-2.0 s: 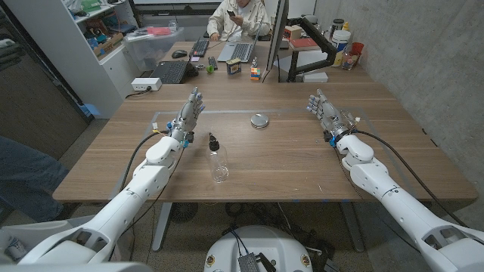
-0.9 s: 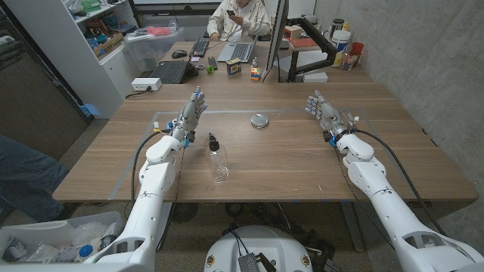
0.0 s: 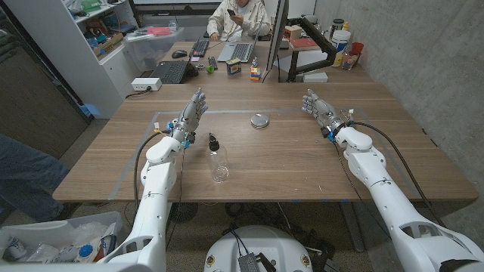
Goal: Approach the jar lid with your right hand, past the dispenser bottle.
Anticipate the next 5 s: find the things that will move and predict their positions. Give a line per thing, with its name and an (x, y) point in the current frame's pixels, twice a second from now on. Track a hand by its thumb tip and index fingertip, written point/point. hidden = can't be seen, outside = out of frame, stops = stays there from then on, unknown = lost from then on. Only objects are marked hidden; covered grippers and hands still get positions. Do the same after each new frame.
right robot hand: (309, 90)/(304, 96) (305, 90)/(300, 96) (302, 88)/(299, 94) (300, 87)/(297, 93) (297, 87)/(295, 91) (293, 86)/(293, 89) (290, 88)/(291, 88) (287, 89)/(289, 87) (283, 89)/(287, 84) (279, 88)/(285, 82) (275, 88)/(282, 81)

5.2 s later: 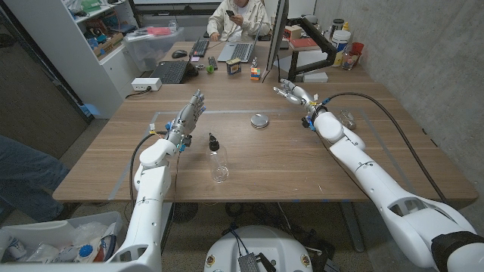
right robot hand: (274, 88)/(281, 80) (271, 91)/(278, 81) (268, 94)/(275, 85) (266, 97)/(274, 86) (265, 100)/(272, 88) (262, 102)/(269, 90) (260, 104)/(266, 92) (257, 106)/(263, 93) (255, 109)/(260, 95) (254, 112)/(258, 98) (253, 115)/(255, 102)

